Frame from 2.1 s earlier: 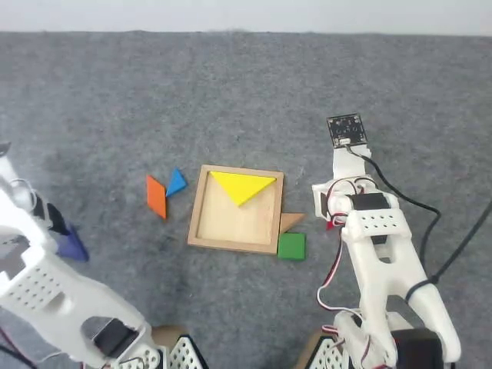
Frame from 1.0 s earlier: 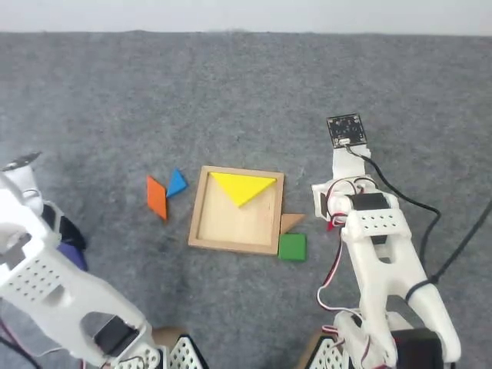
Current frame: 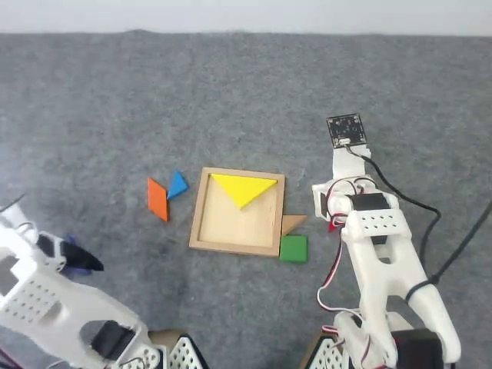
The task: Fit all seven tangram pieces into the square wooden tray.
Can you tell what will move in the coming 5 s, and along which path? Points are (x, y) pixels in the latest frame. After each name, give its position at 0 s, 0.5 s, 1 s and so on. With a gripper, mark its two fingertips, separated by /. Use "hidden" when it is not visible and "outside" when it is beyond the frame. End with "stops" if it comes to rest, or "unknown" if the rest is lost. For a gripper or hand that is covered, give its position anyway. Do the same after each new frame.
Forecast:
left gripper: (44, 259)/(104, 269) (32, 263)/(77, 256) (42, 260)/(91, 251) (46, 259)/(89, 253) (49, 259)/(87, 255) (49, 258)/(84, 253) (48, 255)/(75, 247) (56, 255)/(89, 254) (52, 258)/(80, 254) (47, 260)/(73, 252) (42, 264)/(84, 256)

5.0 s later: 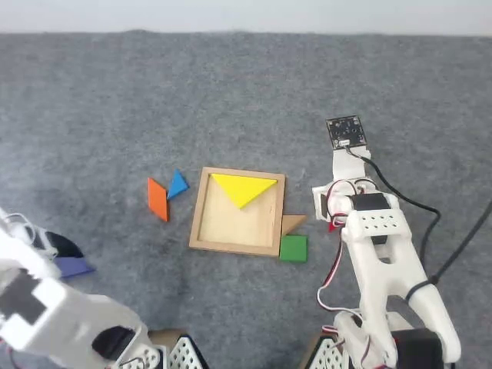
large purple triangle: (60, 263) (60, 263) (62, 262) (64, 261) (68, 258) (74, 253) (78, 249) stops
left gripper: (42, 264)/(84, 256) (47, 262)/(90, 257) (52, 261)/(90, 257) (55, 260)/(86, 256) (61, 254)/(87, 250) (68, 240)/(95, 234) (71, 236)/(97, 228) (69, 244)/(92, 238) (68, 249)/(91, 245) (68, 249)/(98, 246) (68, 249)/(104, 248)

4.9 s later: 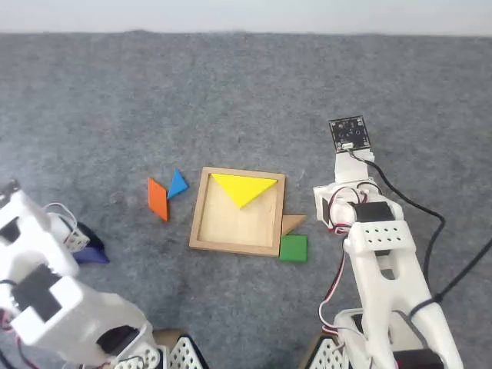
left gripper: (68, 249)/(104, 248) (68, 248)/(104, 248) (67, 245)/(105, 247) (65, 241)/(109, 245) (63, 238)/(104, 238) (68, 239)/(110, 240) (71, 243)/(115, 247) (71, 249)/(116, 255) (71, 248)/(113, 253) (69, 243)/(109, 248) (66, 239)/(106, 237)

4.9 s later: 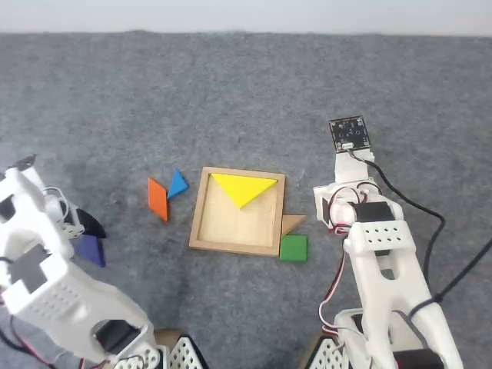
left gripper: (66, 239)/(106, 237) (68, 239)/(108, 238) (69, 241)/(113, 241) (70, 243)/(110, 245) (70, 243)/(106, 247) (70, 243)/(105, 248) (72, 242)/(104, 246) (74, 240)/(102, 244) (72, 239)/(105, 243) (71, 238)/(107, 241) (70, 238)/(109, 240)

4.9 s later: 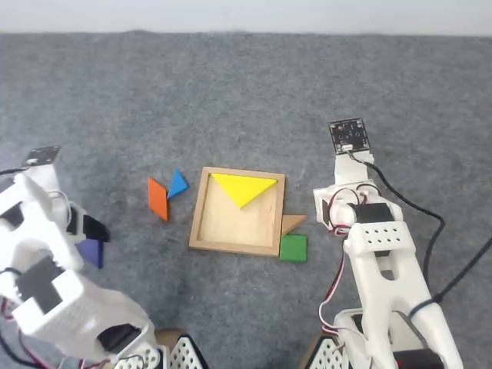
left gripper: (70, 238)/(109, 240) (71, 238)/(110, 242) (71, 239)/(111, 244) (71, 239)/(108, 244) (71, 239)/(108, 244) (68, 237)/(98, 242) (67, 236)/(93, 241) (72, 241)/(105, 245) (73, 241)/(112, 244) (74, 243)/(116, 245) (74, 242)/(116, 244)

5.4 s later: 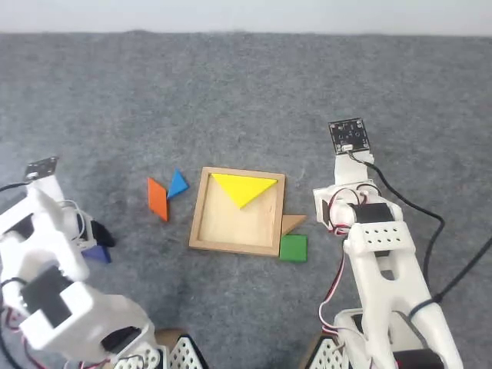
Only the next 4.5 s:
large purple triangle: (85, 244) (85, 244) (85, 244) (85, 244) (85, 244) (99, 240) (112, 237) (129, 232) (147, 227) (160, 225)
left gripper: (75, 243)/(115, 245) (75, 243)/(111, 246) (75, 243)/(108, 246) (75, 243)/(108, 246) (75, 243)/(107, 247) (89, 239)/(117, 243) (102, 235)/(128, 239) (119, 229)/(142, 234) (137, 224)/(158, 229) (150, 221)/(170, 227)

